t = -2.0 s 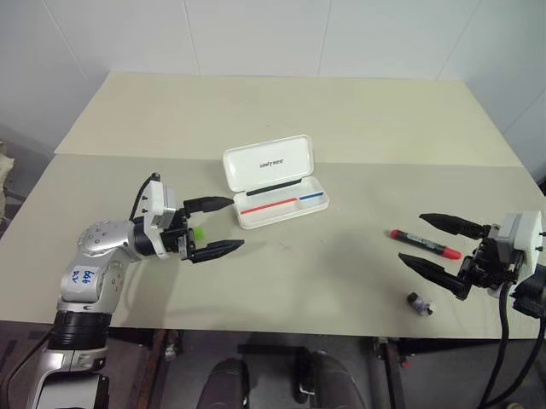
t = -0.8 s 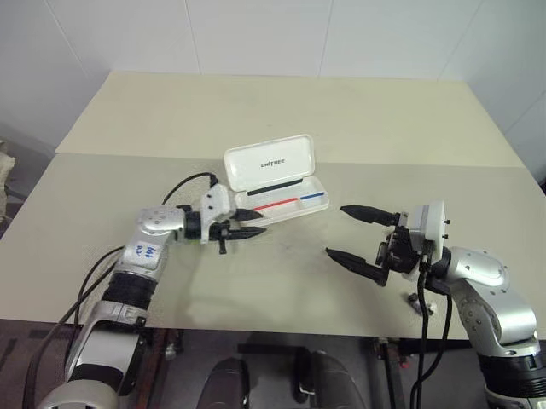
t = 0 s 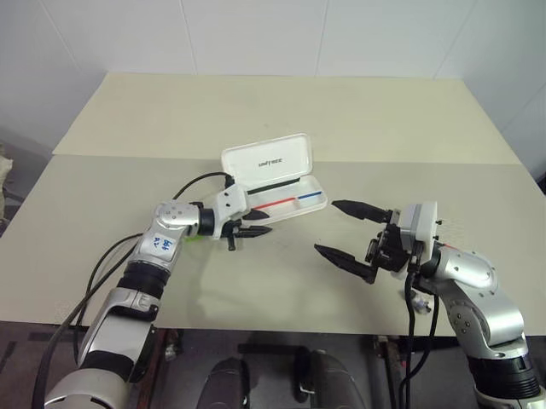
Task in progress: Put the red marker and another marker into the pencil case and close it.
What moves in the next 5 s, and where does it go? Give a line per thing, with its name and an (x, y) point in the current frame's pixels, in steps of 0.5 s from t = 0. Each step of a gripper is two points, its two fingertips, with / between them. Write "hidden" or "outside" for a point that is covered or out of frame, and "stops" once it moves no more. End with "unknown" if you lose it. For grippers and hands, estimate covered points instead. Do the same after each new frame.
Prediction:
white pencil case: (275, 181) (275, 181) (275, 181) (297, 206) (293, 216) (292, 214) (292, 214) (292, 214) (287, 213) (286, 213) (274, 214)
red and black marker: (425, 245) hidden hidden hidden hidden (419, 239) (419, 239) (419, 239) (415, 237) (414, 238) (366, 217)
green highlighter: (169, 240) (169, 240) (169, 240) hidden hidden (169, 240) hidden (169, 240) (166, 242) (165, 242) (154, 248)
small purple and black eraser: (418, 302) (418, 302) (418, 302) (418, 302) (418, 302) (416, 298) (416, 298) (416, 298) (413, 295) (412, 295) (400, 289)
left gripper: (270, 216)/(272, 229) (269, 216)/(274, 231) (264, 219)/(266, 226) (275, 242)/(277, 250) (270, 253)/(272, 261) (278, 246)/(279, 276) (276, 239)/(279, 277) (266, 213)/(265, 255) (253, 195)/(251, 239) (243, 190)/(242, 235) (232, 198)/(235, 241)
right gripper: (331, 203)/(314, 245) (331, 199)/(313, 241) (331, 189)/(312, 234) (331, 188)/(313, 235) (331, 190)/(314, 236) (346, 215)/(334, 259) (348, 213)/(336, 256) (398, 208)/(388, 244) (417, 220)/(408, 249) (422, 234)/(416, 246) (372, 215)/(369, 225)

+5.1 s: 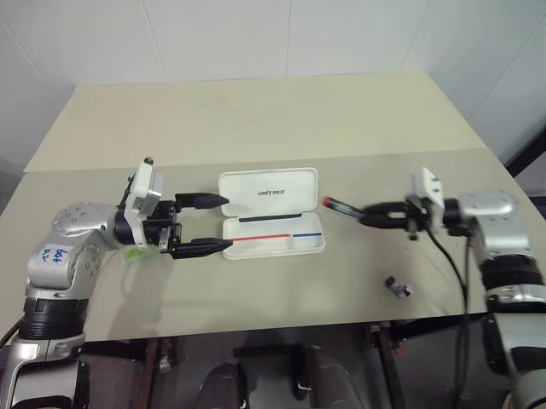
red and black marker: (355, 212) (282, 237) (272, 230) (265, 228) (263, 227) (264, 227) (265, 228) (265, 228) (265, 228) (268, 227) (270, 227)
green highlighter: (152, 249) (156, 246) hidden hidden hidden (152, 249) (153, 249) (153, 249) (154, 248) (184, 229) (237, 223)
small purple and black eraser: (398, 287) (404, 293) hidden hidden (399, 292) (401, 294) (404, 296) stops
left gripper: (229, 200)/(234, 243) (222, 210)/(229, 249) (224, 210)/(232, 251) (226, 210)/(236, 251) (220, 211)/(231, 251) (166, 220)/(183, 255) (129, 227)/(148, 259) (136, 235)/(150, 266) (146, 239)/(156, 258) (179, 223)/(186, 239) (233, 215)/(238, 232)
right gripper: (361, 210)/(358, 221) (290, 232)/(291, 244) (279, 220)/(281, 239) (270, 212)/(275, 239) (267, 199)/(273, 239) (314, 202)/(313, 245) (344, 206)/(338, 249) (349, 209)/(343, 252) (350, 206)/(343, 251) (351, 208)/(344, 252) (354, 214)/(345, 258)

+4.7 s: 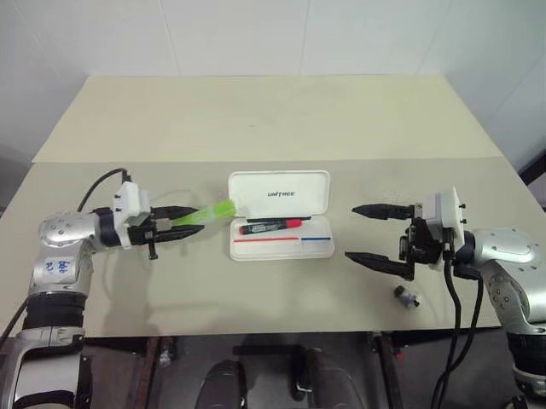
green highlighter: (203, 216) (259, 227) (263, 233) (266, 239) (267, 242) (267, 245) (266, 246) (266, 246) (267, 247) (268, 247) (260, 247)
small purple and black eraser: (407, 298) (407, 298) (407, 298) (407, 298) (407, 298) (407, 298) (405, 297) (405, 296) (406, 297) (407, 297) (377, 270)
left gripper: (200, 210)/(205, 227) (255, 219)/(259, 236) (258, 224)/(262, 241) (261, 229)/(264, 246) (267, 229)/(269, 250) (277, 221)/(277, 255) (276, 210)/(272, 256) (266, 219)/(259, 269) (255, 222)/(250, 272) (245, 224)/(241, 275) (229, 216)/(228, 262)
right gripper: (352, 210)/(345, 253) (355, 217)/(345, 261) (356, 217)/(345, 261) (358, 217)/(345, 261) (358, 217)/(345, 261) (359, 217)/(345, 261) (378, 242)/(364, 282) (395, 265)/(382, 299) (398, 274)/(386, 300) (400, 282)/(389, 301) (365, 262)/(361, 269)

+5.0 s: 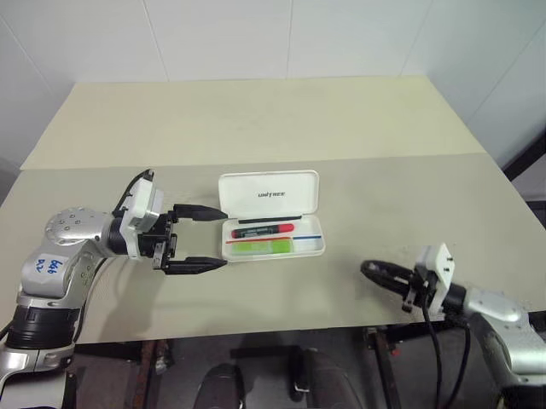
white pencil case: (270, 216) (270, 216) (268, 216) (268, 216) (270, 216) (269, 216) (268, 216) (268, 216) (267, 221) (271, 235) (272, 240)
small purple and black eraser: (377, 270) (322, 238) (312, 234) (310, 245) (311, 245) (310, 245) (308, 245) (308, 245) (308, 245) hidden hidden
left gripper: (229, 216)/(228, 262) (200, 220)/(204, 261) (190, 222)/(196, 262) (194, 220)/(200, 260) (198, 212)/(207, 251) (192, 204)/(198, 227) (186, 196)/(189, 203) (209, 191)/(212, 195) (235, 188)/(236, 193) (253, 218)/(255, 222) (263, 230)/(264, 234)
right gripper: (365, 262)/(361, 269) (311, 232)/(309, 243) (300, 231)/(299, 241) (294, 230)/(298, 254) (307, 210)/(311, 251) (322, 207)/(321, 248) (337, 203)/(332, 245) (336, 207)/(332, 250) (333, 214)/(329, 256) stops

